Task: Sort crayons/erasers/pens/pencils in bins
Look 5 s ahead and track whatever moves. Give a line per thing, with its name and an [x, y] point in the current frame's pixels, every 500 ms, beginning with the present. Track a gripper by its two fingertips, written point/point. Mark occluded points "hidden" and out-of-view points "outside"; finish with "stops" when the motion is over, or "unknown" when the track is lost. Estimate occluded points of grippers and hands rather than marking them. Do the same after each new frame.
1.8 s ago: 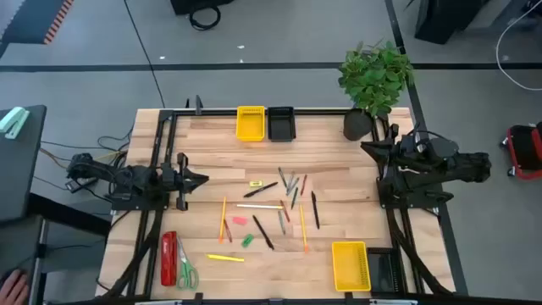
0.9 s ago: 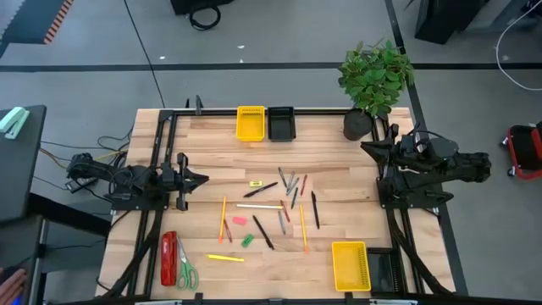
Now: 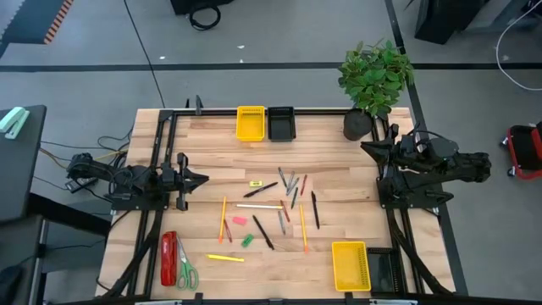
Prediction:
robot's left gripper: [209, 177]/[209, 179] [209, 178]/[209, 179] [208, 174]/[208, 176] [182, 140]/[181, 140] [175, 123]/[174, 124] [204, 120]/[204, 121] [227, 135]/[228, 136] [212, 127]/[213, 128] [221, 124]/[222, 125] [210, 128]/[214, 130] [210, 132]/[216, 140]
robot's right gripper: [360, 145]/[360, 143] [360, 145]/[360, 143] [360, 145]/[360, 143] [360, 145]/[360, 143] [360, 145]/[361, 143] [345, 154]/[346, 153] [309, 167]/[310, 166] [285, 144]/[286, 143] [289, 131]/[290, 130] [300, 165]/[302, 163] [298, 180]/[305, 177]

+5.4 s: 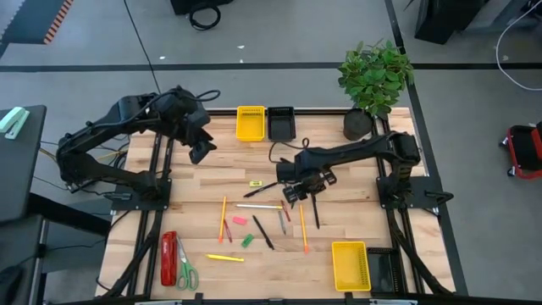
robot's left gripper: [213, 140]/[216, 149] [214, 145]/[217, 154] [214, 144]/[218, 151] [223, 139]/[227, 144] [227, 151]/[229, 157] [233, 140]/[237, 145] [243, 146]/[247, 150] [243, 146]/[247, 151] [243, 147]/[247, 152] [243, 149]/[246, 154] [241, 152]/[244, 158]
robot's right gripper: [306, 198]/[314, 195] [312, 204]/[320, 201] [312, 205]/[319, 203] [311, 205]/[318, 203] [311, 210]/[319, 208] [315, 221]/[323, 220] [312, 218]/[320, 216] [315, 213]/[321, 211] [317, 215]/[319, 215] [315, 217]/[315, 217] [315, 215]/[321, 214]

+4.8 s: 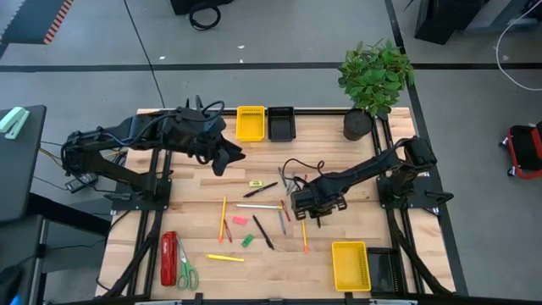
black pen: [317, 209] [317, 209] [317, 209] [311, 210] [304, 208] [288, 193] [280, 168] hidden [279, 148] [299, 178] [336, 243]
robot's left gripper: [241, 151]/[245, 156] [240, 154]/[244, 160] [240, 161]/[243, 166] [239, 167]/[241, 172] [225, 171]/[227, 178] [221, 170]/[222, 176] [218, 167]/[218, 173] [221, 156]/[223, 163] [228, 123]/[231, 127] [226, 117]/[230, 121] [226, 130]/[228, 136]
robot's right gripper: [315, 216]/[318, 215] [315, 215]/[321, 214] [317, 214]/[322, 214] [317, 215]/[319, 215] [303, 216]/[304, 216] [289, 198]/[290, 198] [280, 163]/[282, 162] [271, 135]/[272, 135] [270, 132]/[271, 131] [304, 183]/[306, 182] [339, 247]/[341, 247]

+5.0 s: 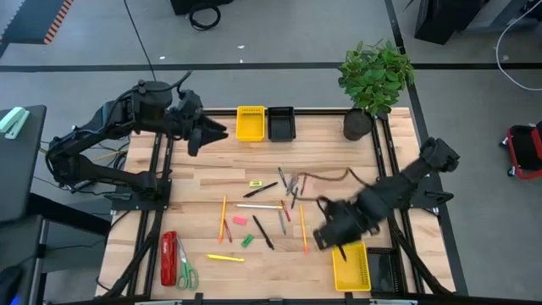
black pen: [336, 243] hidden hidden hidden hidden [347, 268] stops
robot's left gripper: [226, 130]/[228, 136] [225, 133]/[227, 139] [225, 131]/[227, 136] [225, 126]/[228, 129] [225, 125]/[228, 128] [233, 142]/[234, 147] [237, 162]/[237, 167] [248, 171]/[248, 181] [251, 177]/[250, 187] [251, 177]/[250, 187] [256, 178]/[256, 187]
robot's right gripper: [339, 247]/[341, 247] [353, 265]/[355, 264] [354, 276]/[355, 275] [354, 275]/[358, 273] [354, 272]/[360, 269] [340, 240]/[346, 239] [331, 222]/[336, 222] [331, 223]/[336, 221] [325, 208]/[330, 207] [323, 200]/[328, 198] [322, 195]/[327, 194]

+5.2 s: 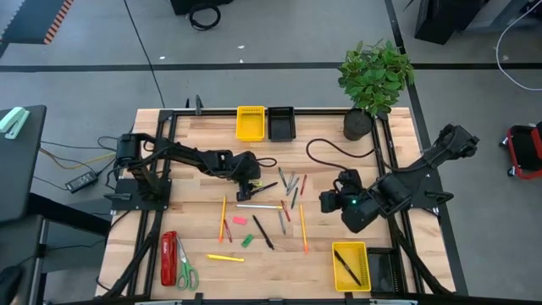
yellow eraser: [256, 183] [255, 181] [254, 175] [266, 145] [277, 115] [281, 112] [284, 120] [283, 124] hidden hidden hidden
robot's left gripper: [256, 177]/[257, 186] [255, 180]/[256, 185] [255, 173]/[256, 177] [276, 132]/[277, 135] [279, 108]/[281, 111] [283, 113]/[285, 116] [282, 119]/[283, 122] [280, 123]/[283, 128] [278, 122]/[281, 129] [261, 162]/[262, 166] [240, 189]/[240, 189]
robot's right gripper: [320, 198]/[325, 197] [315, 204]/[320, 204] [315, 204]/[321, 203] [316, 201]/[321, 200] [328, 167]/[333, 166] [330, 147]/[334, 147] [326, 154]/[330, 155] [325, 155]/[330, 157] [325, 161]/[329, 161] [334, 191]/[336, 187] [337, 196]/[339, 192]

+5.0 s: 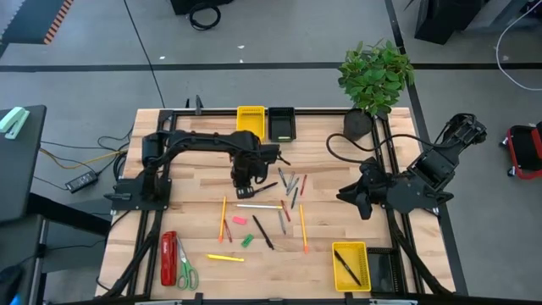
black pen: [261, 190] [261, 190] [261, 190] [261, 190] [261, 189] [261, 186] [261, 181] [262, 161] [258, 122] [255, 124] [253, 125]
robot's left gripper: [240, 189]/[240, 189] [259, 187]/[259, 187] [259, 182]/[262, 189] [258, 186]/[261, 194] [257, 185]/[260, 192] [258, 187]/[258, 189] [259, 182]/[260, 183] [265, 161]/[266, 163] [253, 113]/[254, 114] [251, 111]/[252, 112] [246, 117]/[249, 119]
robot's right gripper: [337, 196]/[339, 192] [338, 190]/[341, 187] [338, 192]/[341, 188] [338, 191]/[341, 187] [338, 191]/[341, 187] [339, 187]/[342, 184] [340, 173]/[343, 170] [344, 164]/[347, 162] [343, 156]/[346, 154] [342, 147]/[346, 146] [342, 148]/[346, 147]

